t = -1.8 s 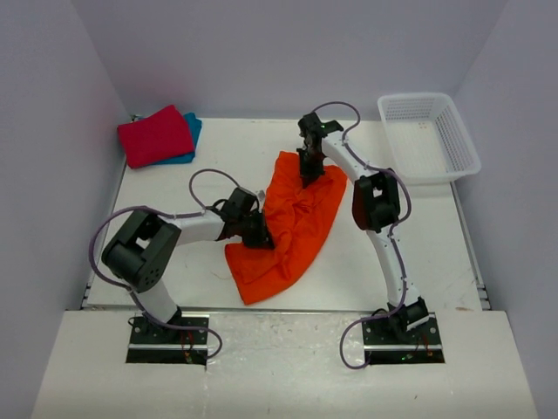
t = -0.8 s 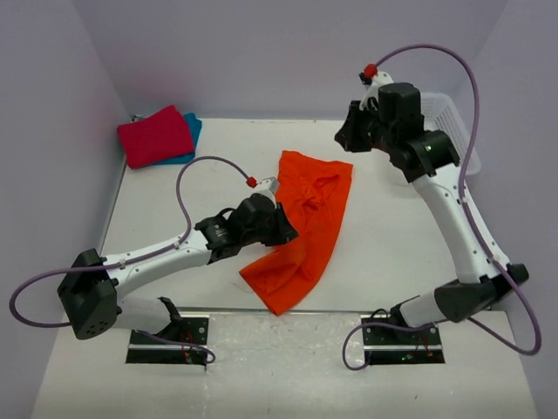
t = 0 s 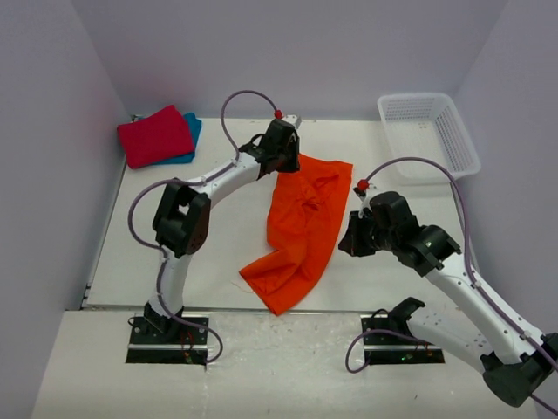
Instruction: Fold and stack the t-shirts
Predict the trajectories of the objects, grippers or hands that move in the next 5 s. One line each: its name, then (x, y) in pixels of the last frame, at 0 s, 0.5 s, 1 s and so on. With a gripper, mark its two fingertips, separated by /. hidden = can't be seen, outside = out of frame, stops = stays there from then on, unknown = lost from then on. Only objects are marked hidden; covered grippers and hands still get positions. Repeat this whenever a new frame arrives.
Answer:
orange t-shirt: (302, 230) (304, 233) (291, 214) (280, 201) (274, 198) (271, 197) stops
robot's left gripper: (300, 168)/(300, 168) (308, 187)/(308, 187) (290, 165)/(290, 165) (269, 154)/(269, 154) (255, 152)/(266, 150) (240, 154)/(268, 152) (230, 239)/(253, 238) (237, 253)/(253, 252) (240, 268)/(252, 268) (236, 266)/(248, 266) (237, 263)/(247, 263)
robot's right gripper: (339, 245)/(339, 245) (329, 260)/(329, 260) (309, 262)/(309, 262) (289, 262)/(289, 262) (290, 266)/(290, 266) (286, 265)/(286, 265) (289, 257)/(289, 257) (292, 264)/(292, 264) (287, 264)/(287, 264) stops

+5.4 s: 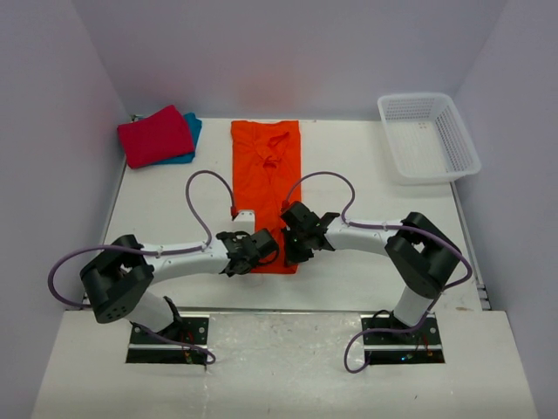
robot's left gripper: (238, 259)/(240, 259) (230, 262)/(230, 262) (209, 273)/(231, 271) (211, 273)/(229, 269) (227, 249)/(227, 249) (245, 193)/(245, 193) (246, 197)/(247, 197) (252, 202)/(252, 202) stops
robot's right gripper: (285, 265)/(285, 265) (285, 265)/(285, 265) (285, 265)/(285, 265) (291, 263)/(291, 263) (296, 258)/(296, 258) (293, 265)/(298, 264) (262, 261)/(273, 259) (261, 261)/(272, 258) (263, 266)/(268, 264) (269, 263)/(269, 263) (277, 261)/(277, 261)

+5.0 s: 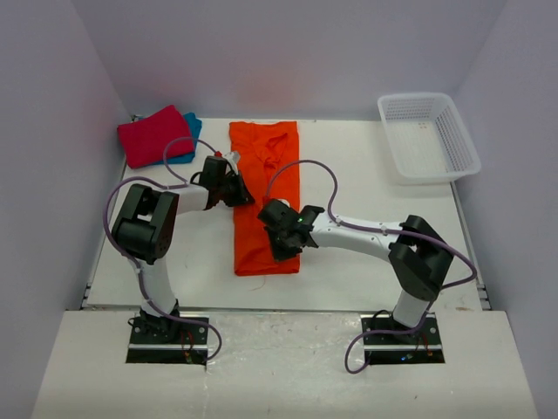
orange t-shirt: (266, 198) (266, 198) (263, 198) (262, 198) (264, 200) (270, 210) (271, 224) (272, 230) stops
robot's left gripper: (253, 201)/(253, 201) (254, 201)/(254, 201) (241, 195)/(250, 193) (268, 211)/(268, 211) (265, 235)/(265, 235) (279, 255)/(279, 255) (278, 279)/(278, 279) (282, 292)/(282, 292) stops
robot's right gripper: (276, 260)/(276, 260) (282, 267)/(283, 266) (288, 264)/(295, 262) (316, 225)/(316, 225) (316, 197)/(316, 197) (297, 180)/(297, 180) (283, 172)/(288, 171) (271, 172)/(279, 172) (274, 184)/(282, 184) (277, 182)/(278, 182) (283, 192)/(283, 192)

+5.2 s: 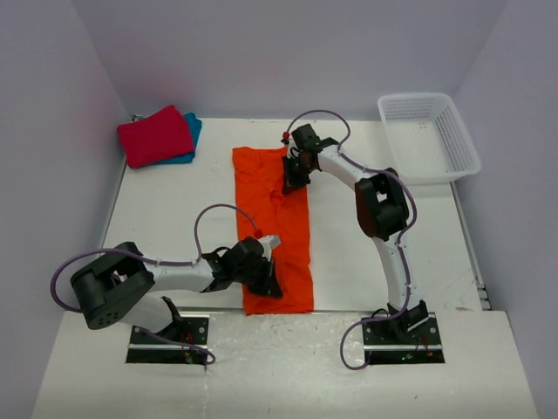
orange t-shirt: (274, 230) (275, 230) (275, 230) (275, 230) (275, 230) (276, 225) (284, 200) (280, 193) stops
robot's left gripper: (282, 295)/(282, 295) (284, 295)/(284, 295) (284, 288)/(284, 288) (285, 247)/(285, 247) (270, 231)/(270, 231) (273, 228)/(273, 228) (282, 202)/(282, 202) (276, 195)/(276, 195) stops
robot's right gripper: (284, 193)/(284, 193) (286, 200)/(290, 200) (297, 179)/(304, 179) (323, 196)/(326, 195) (342, 241)/(343, 241) (333, 249)/(333, 249) (313, 248)/(314, 248) (296, 245)/(301, 244) (285, 250)/(292, 248) (286, 253)/(291, 252) (287, 253)/(287, 253)

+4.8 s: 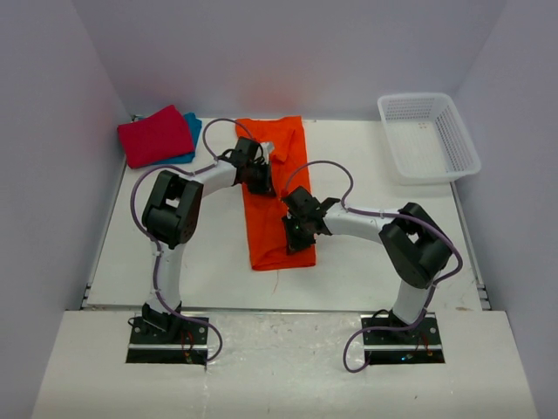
orange t-shirt: (277, 193) (277, 193) (277, 193) (277, 193) (276, 196) (274, 200) (273, 203) stops
robot's left gripper: (275, 195)/(275, 195) (275, 196)/(275, 196) (274, 196)/(274, 196) (274, 196)/(274, 196) (272, 197)/(272, 197) (258, 189)/(271, 189) (247, 208)/(262, 208) (237, 247)/(251, 246) (237, 251)/(251, 250) (241, 267)/(256, 267) (250, 276)/(266, 276)
robot's right gripper: (288, 253)/(288, 253) (281, 250)/(281, 250) (282, 242)/(282, 242) (296, 252)/(296, 252) (295, 259)/(295, 259) (294, 263)/(294, 263) (294, 261)/(310, 258) (307, 270)/(325, 269) (301, 266)/(307, 266) (306, 271)/(306, 271) (306, 271)/(306, 271)

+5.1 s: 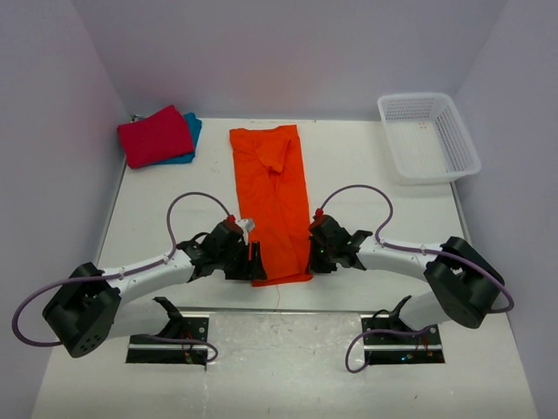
orange t-shirt: (273, 205) (273, 205) (274, 206) (272, 208) (270, 212) (272, 216) (273, 220) (273, 214) (274, 201) (273, 193) (273, 186)
robot's left gripper: (251, 277)/(266, 277) (254, 278)/(268, 277) (259, 278)/(259, 278) (252, 280)/(252, 280) (246, 288)/(246, 288) (241, 291)/(241, 291) (238, 290)/(238, 290) (246, 276)/(246, 276) (245, 232)/(245, 232) (246, 204)/(246, 204) (248, 189)/(248, 189)
robot's right gripper: (306, 271)/(306, 271) (306, 272)/(306, 272) (305, 273)/(305, 273) (309, 273)/(309, 273) (309, 275)/(309, 275) (305, 288)/(305, 288) (306, 291)/(306, 291) (307, 279)/(307, 279) (307, 233)/(307, 233) (302, 197)/(302, 197) (304, 192)/(304, 192)

